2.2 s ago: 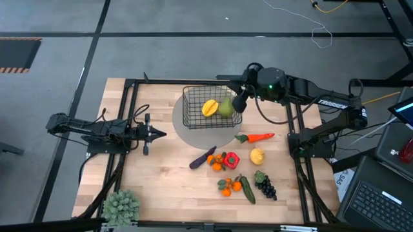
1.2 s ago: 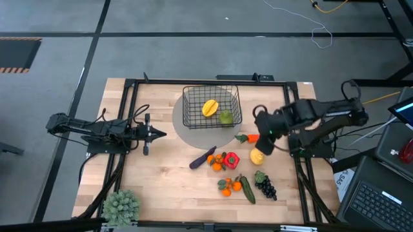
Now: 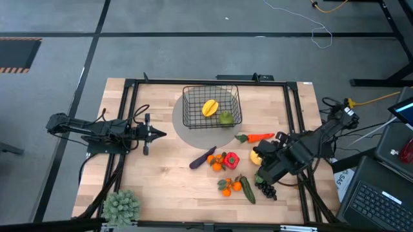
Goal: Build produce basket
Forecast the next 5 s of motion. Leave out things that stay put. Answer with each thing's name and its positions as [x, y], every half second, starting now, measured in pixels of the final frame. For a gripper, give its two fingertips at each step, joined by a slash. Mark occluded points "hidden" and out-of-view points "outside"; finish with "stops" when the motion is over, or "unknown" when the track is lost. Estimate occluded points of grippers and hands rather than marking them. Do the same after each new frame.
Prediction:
yellow pomegranate: [257, 156] [257, 156] [257, 156] [257, 156] [257, 156] [257, 156] [257, 156] hidden hidden hidden [245, 143]
robot's right gripper: [263, 159]/[267, 151] [263, 162]/[267, 153] [263, 162]/[267, 153] [271, 159]/[274, 150] [265, 160]/[267, 151] [264, 159]/[265, 151] [262, 159]/[263, 152] [261, 158]/[262, 151] [261, 156]/[262, 154] [263, 155]/[263, 155] [253, 138]/[253, 138]

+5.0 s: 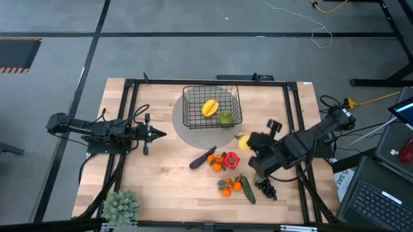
yellow pomegranate: [245, 143] [221, 114] [213, 114] [206, 115] [200, 115] stops
yellow starfruit: [210, 108] [210, 108] [213, 107] [217, 106] stops
robot's right gripper: [253, 138]/[253, 138] [226, 106]/[226, 106] [205, 93]/[205, 92] [200, 95]/[202, 89] [221, 110]/[223, 105] [237, 124]/[239, 119] [248, 127]/[250, 121] [246, 110]/[249, 105] [239, 138]/[241, 132] [250, 136]/[251, 131] [245, 141]/[245, 136]

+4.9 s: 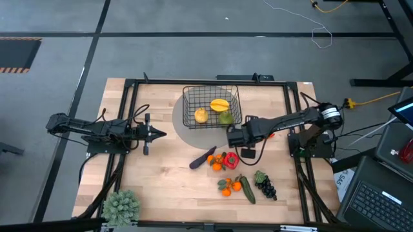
yellow pomegranate: [201, 115] [201, 115] [201, 115] [201, 115] [201, 115] [201, 115] [200, 115] [196, 115] [201, 117] [205, 119] [209, 120]
orange carrot: [255, 138] hidden hidden hidden [263, 141] [232, 124] [208, 111] [203, 106] stops
robot's right gripper: [246, 140]/[247, 135] [251, 143]/[252, 136] [256, 144]/[257, 134] [254, 145]/[255, 140] [263, 142]/[264, 139] [226, 134]/[227, 131] [206, 102]/[207, 100] [203, 97]/[210, 87] [206, 107]/[211, 99] [218, 147]/[219, 139] [223, 171]/[225, 162]

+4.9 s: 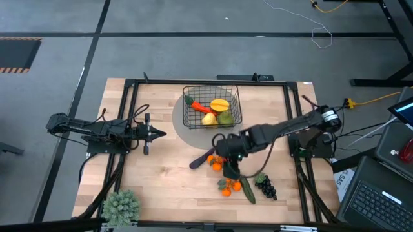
red bell pepper: hidden hidden [231, 161] [231, 162] [229, 160] [217, 139] [200, 113] stops
robot's right gripper: [223, 168]/[224, 159] [230, 165]/[233, 157] [235, 161]/[238, 155] [237, 159]/[237, 158] [241, 155]/[241, 155] [224, 130]/[224, 130] [210, 99]/[210, 98] [206, 96]/[209, 91] [238, 100]/[241, 96] [228, 82]/[232, 79] [228, 84]/[232, 81]

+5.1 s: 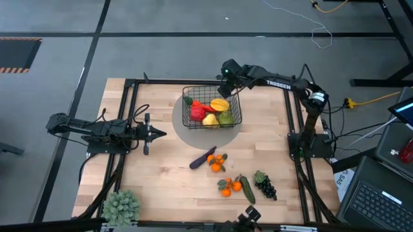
green pear: [226, 118] [223, 126] stops
robot's right gripper: [227, 85]/[231, 82] [232, 87]/[236, 83] [224, 90]/[228, 87] [230, 103]/[233, 99] [232, 96]/[235, 92] [230, 104]/[233, 100] [229, 96]/[232, 93] [230, 94]/[232, 90] [221, 111]/[224, 107] [218, 156]/[219, 150] [215, 161]/[216, 156]

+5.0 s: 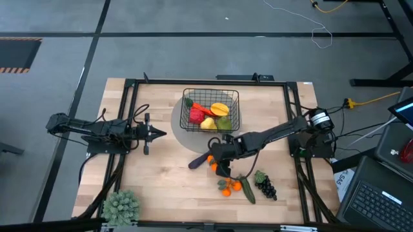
tangerine cluster with leaves: [217, 162] [216, 162] [216, 162] [214, 163] [206, 150] [201, 114] [205, 105] [206, 106] hidden [206, 107] [206, 107]
robot's right gripper: [215, 161]/[216, 156] [218, 162]/[219, 157] [217, 163]/[218, 159] [217, 163]/[217, 163] [209, 150]/[209, 150] [205, 115]/[205, 115] [206, 105]/[206, 103] [199, 120]/[200, 115] [193, 143]/[192, 137] [193, 173]/[191, 168] [194, 170]/[192, 165]

